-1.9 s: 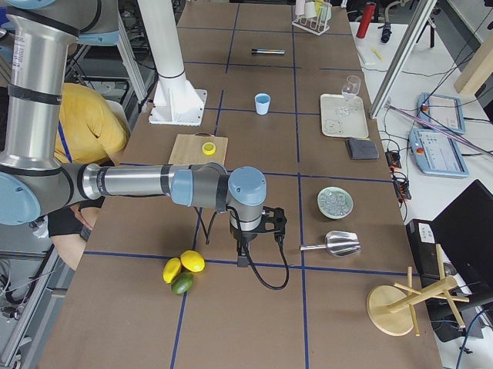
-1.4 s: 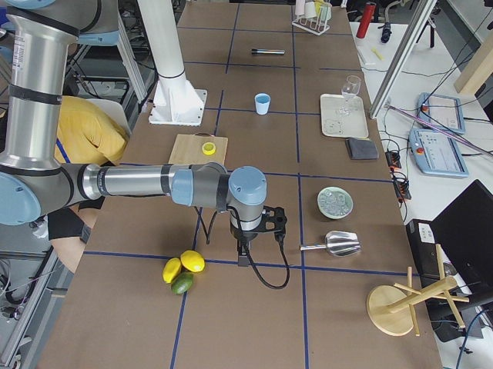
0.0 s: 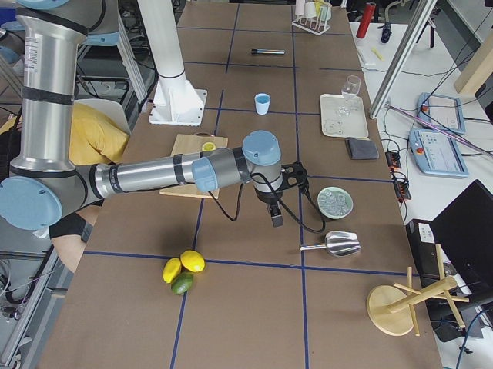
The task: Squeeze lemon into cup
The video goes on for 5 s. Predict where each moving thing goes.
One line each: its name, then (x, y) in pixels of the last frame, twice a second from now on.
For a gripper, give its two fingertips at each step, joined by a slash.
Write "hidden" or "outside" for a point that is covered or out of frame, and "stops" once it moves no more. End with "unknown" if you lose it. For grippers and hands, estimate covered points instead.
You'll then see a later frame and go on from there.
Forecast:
robot's right gripper: (270, 196)/(277, 220) (272, 171)/(279, 193) (257, 140)/(261, 158) (230, 129)/(229, 144) (217, 133)/(215, 147) (213, 138)/(211, 152) (210, 140)/(208, 153) (209, 142)/(207, 155) stops

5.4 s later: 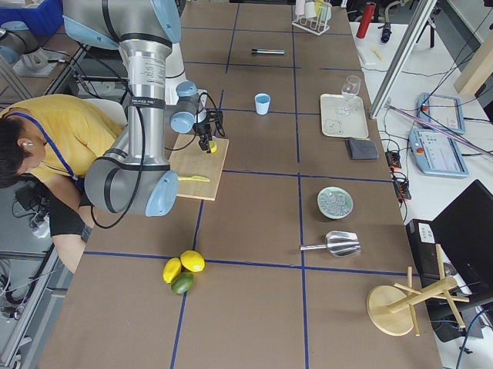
yellow lemon half: (211, 147) (215, 140) (218, 134) (229, 121) (242, 107) (255, 94) (267, 88) (269, 90) (265, 93) (263, 95) (263, 97)
robot's right gripper: (211, 144)/(209, 153) (214, 136)/(212, 146) (217, 131)/(216, 140) (225, 118)/(223, 127) (239, 101)/(237, 109) (254, 91)/(252, 99) (267, 86)/(264, 93) (268, 88)/(266, 95) (264, 90)/(262, 97) (262, 93)/(260, 99) (261, 95)/(260, 100)

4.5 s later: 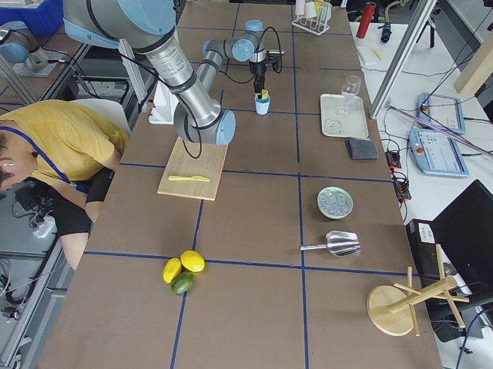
robot's left gripper: outside outside outside outside outside outside outside outside outside outside (291, 15)/(287, 20)
robot's right gripper: (262, 93)/(260, 99) (261, 94)/(260, 100) (261, 93)/(259, 100) (262, 90)/(259, 98) (266, 92)/(266, 102) (284, 120)/(290, 132) (282, 178)/(291, 196) (258, 238)/(262, 264) (252, 240)/(254, 268) stops

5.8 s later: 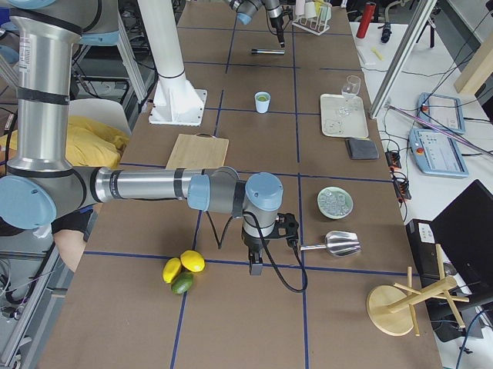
steel muddler with black tip: (268, 52) (268, 52) (268, 51) (269, 50) (273, 48) (282, 45) (291, 41) (287, 49) (279, 62) (274, 72) (271, 81)
robot's left gripper: (279, 45)/(279, 50) (276, 52)/(276, 57) (276, 53)/(275, 57) (276, 54)/(276, 56) (283, 52)/(282, 54) (307, 45)/(305, 47) (305, 35)/(301, 36) (289, 35)/(284, 35) (281, 57)/(276, 58) (277, 68)/(272, 69) (274, 76)/(269, 77)

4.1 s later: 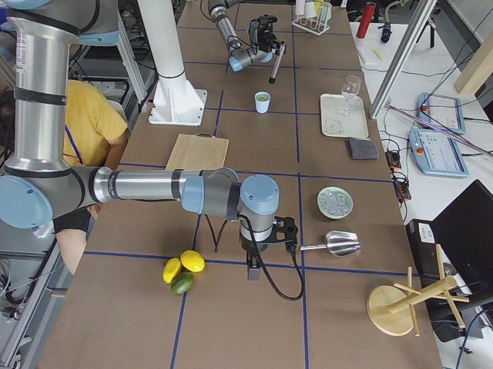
steel muddler with black tip: (277, 64) (274, 73) (270, 82) (269, 85) (274, 71) (281, 61) (289, 52) (297, 43) (289, 44) (280, 46) (275, 49)
robot's left gripper: (281, 59)/(275, 60) (276, 69)/(271, 71) (274, 77)/(269, 79) (271, 82)/(266, 83) (279, 60)/(274, 61) (293, 47)/(288, 49) (304, 57)/(300, 61) (307, 44)/(304, 48) (295, 39)/(294, 42) (289, 47)/(289, 50) (279, 56)/(279, 59)

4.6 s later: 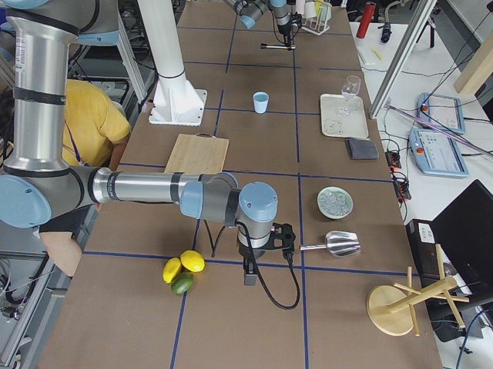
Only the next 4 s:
steel muddler with black tip: (278, 47) (274, 50) (271, 54) stops
robot's left gripper: (286, 49)/(286, 52) (278, 57)/(277, 60) (276, 58)/(276, 62) (278, 48)/(275, 57) (284, 15)/(278, 24) outside/(273, 4) outside stops

